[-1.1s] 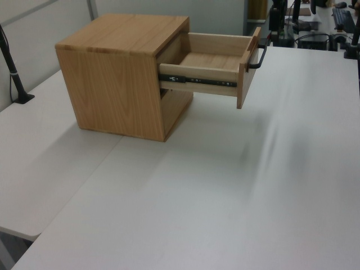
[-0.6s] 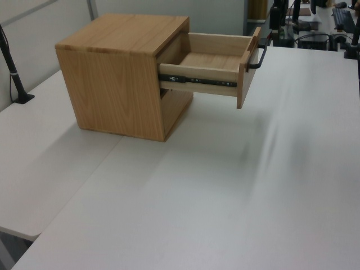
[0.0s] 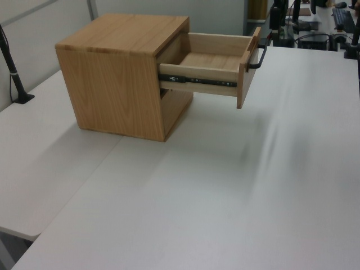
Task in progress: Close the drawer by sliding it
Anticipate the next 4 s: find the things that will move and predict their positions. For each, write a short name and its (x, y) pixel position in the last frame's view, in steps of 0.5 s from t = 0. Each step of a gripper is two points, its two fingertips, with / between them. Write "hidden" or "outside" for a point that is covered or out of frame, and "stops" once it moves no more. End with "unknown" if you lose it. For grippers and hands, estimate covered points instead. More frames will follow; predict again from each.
wooden drawer with black handle: (213, 65) (213, 65) (213, 65) (211, 65) (182, 63) (152, 61) (141, 59) (138, 59) (138, 59)
gripper: (281, 27)/(276, 40) (289, 32)/(285, 45) (293, 52)/(292, 55) (266, 67)/(266, 67) (230, 66)/(230, 66) (194, 71)/(194, 71) (176, 71)/(175, 71) (178, 68)/(178, 69) (250, 49)/(246, 54)

